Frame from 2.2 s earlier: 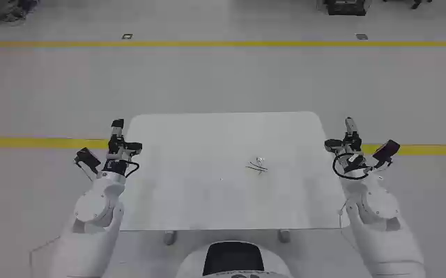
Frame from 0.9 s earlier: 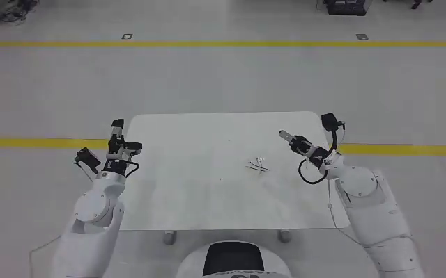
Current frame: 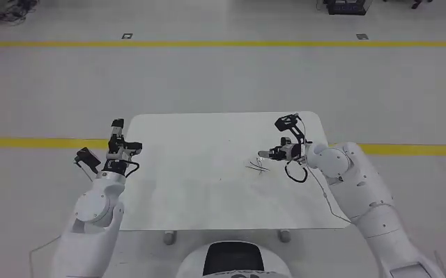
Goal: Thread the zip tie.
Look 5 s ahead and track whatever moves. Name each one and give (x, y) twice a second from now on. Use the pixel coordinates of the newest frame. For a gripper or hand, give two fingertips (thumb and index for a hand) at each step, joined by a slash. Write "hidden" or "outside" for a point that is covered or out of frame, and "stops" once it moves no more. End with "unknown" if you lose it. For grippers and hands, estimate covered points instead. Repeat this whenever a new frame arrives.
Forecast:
hand on the right: (282, 139)/(259, 154) (276, 142)/(256, 155) (269, 145)/(252, 157) (263, 148)/(249, 159) (259, 153)/(249, 167) (256, 157)/(248, 172) (254, 161)/(248, 175) (253, 163)/(246, 177) (253, 165)/(247, 179) (254, 167)/(248, 182) (256, 165)/(251, 174)
robot's right gripper: (258, 155)/(284, 144) (258, 154)/(284, 144) (250, 158)/(274, 137) (249, 159)/(272, 138) (248, 170)/(266, 144) (249, 173)/(266, 146) (248, 175)/(267, 150) (246, 178)/(264, 154) (246, 180)/(264, 156) (247, 183)/(265, 158) (250, 176)/(266, 155)

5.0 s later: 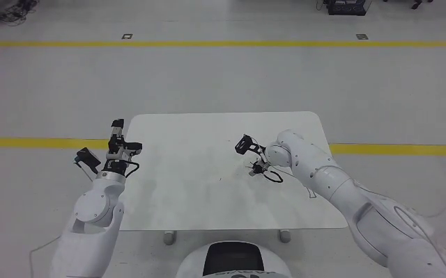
hand on the right: (256, 165)/(251, 174) (256, 161)/(258, 170) (256, 164)/(259, 172) (255, 166)/(258, 174) (253, 168)/(256, 177) (252, 171)/(254, 179) stops
robot's right gripper: (250, 176)/(266, 155) (258, 165)/(258, 165) (258, 167)/(258, 167) (257, 170)/(257, 170) (255, 172)/(255, 172) (253, 175)/(253, 175) (252, 179)/(252, 178) (253, 176)/(253, 176) (251, 179)/(256, 171) (253, 175)/(254, 173) (252, 174)/(254, 172)

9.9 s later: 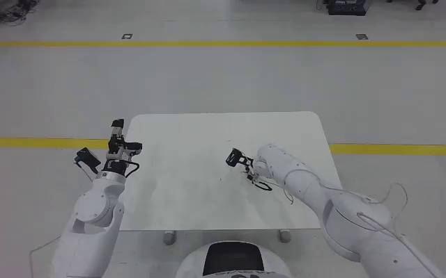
black zip tie: (251, 174) (250, 174) (250, 174) (250, 174) (250, 174) (249, 174) (248, 172) (248, 165) (248, 159) (250, 153) (252, 149)
hand on the right: (248, 173)/(249, 178) (247, 172)/(249, 177) (247, 173)/(250, 178) (248, 173)/(250, 179) (248, 174)/(250, 179) (248, 174)/(249, 178) (247, 171)/(249, 175) (248, 165)/(249, 168) (249, 159)/(250, 161) (251, 153)/(250, 153) (252, 150)/(252, 147)
robot's right gripper: (250, 173)/(250, 173) (248, 170)/(248, 169) (246, 179)/(254, 164) (248, 177)/(252, 170) (249, 176)/(251, 173) (250, 175)/(250, 175) (249, 170)/(249, 170) (248, 165)/(249, 165) (247, 154)/(248, 154) (254, 151)/(254, 151) (250, 146)/(250, 146)

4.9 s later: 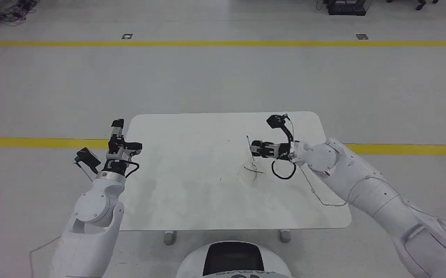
black zip tie: (251, 149) (254, 148) (257, 148) (260, 148) (261, 147) stops
hand on the left: (141, 146)/(120, 120) (152, 147)/(140, 125) (164, 149)/(160, 130) (181, 152)/(175, 137) (208, 158)/(186, 147) (226, 164)/(197, 149) (237, 171)/(208, 147) (249, 177)/(220, 145) (253, 180)/(232, 143) (256, 178)/(246, 143) (260, 178)/(251, 145)
hand on the right: (252, 149)/(251, 147) (255, 150)/(254, 147) (258, 150)/(258, 147) (260, 151)/(261, 147) (262, 150)/(262, 146) stops
robot's left gripper: (136, 145)/(120, 121) (136, 146)/(120, 121) (147, 140)/(142, 121) (166, 145)/(174, 135) (186, 154)/(212, 160) (206, 151)/(245, 174) (206, 151)/(246, 174) (212, 144)/(250, 179) (222, 139)/(252, 180) (241, 137)/(250, 181) (243, 139)/(249, 182)
robot's right gripper: (250, 148)/(250, 148) (254, 143)/(254, 143) (256, 145)/(256, 145) (259, 148)/(259, 148) (262, 146)/(262, 146) stops

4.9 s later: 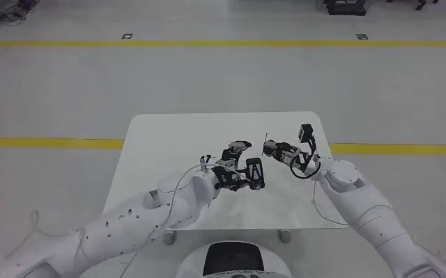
black zip tie: (265, 145) (259, 146) (254, 148) (250, 149) (250, 150) (250, 151) (250, 151) (251, 152) (250, 154) (251, 154) (249, 157)
hand on the left: (259, 178)/(251, 145) (261, 177)/(253, 147) (261, 175)/(254, 147) (258, 171)/(254, 146) (257, 169)/(253, 146) (256, 167)/(253, 146) (254, 164)/(252, 149) (252, 161)/(251, 154) stops
hand on the right: (264, 148)/(265, 145) (259, 149)/(260, 146) (254, 151)/(255, 147) (250, 152)/(251, 147) (250, 152)/(251, 148) (250, 152)/(251, 148) (250, 153)/(251, 148) (251, 153)/(252, 149) (251, 155)/(252, 151) (251, 156)/(252, 152) (257, 161)/(256, 147)
robot's left gripper: (243, 138)/(251, 182) (249, 146)/(249, 187) (250, 139)/(250, 179) (246, 134)/(246, 174) (244, 133)/(242, 172) (245, 135)/(243, 174) (249, 144)/(247, 165) (249, 149)/(249, 159) (249, 152)/(249, 155) (250, 151)/(249, 157) (249, 153)/(249, 153)
robot's right gripper: (264, 144)/(264, 144) (258, 145)/(258, 145) (251, 147)/(251, 147) (249, 149)/(249, 149) (248, 150)/(248, 150) (249, 149)/(249, 149) (250, 149)/(250, 150) (251, 150)/(251, 150) (251, 152)/(250, 153) (250, 153)/(250, 153) (253, 149)/(252, 157)

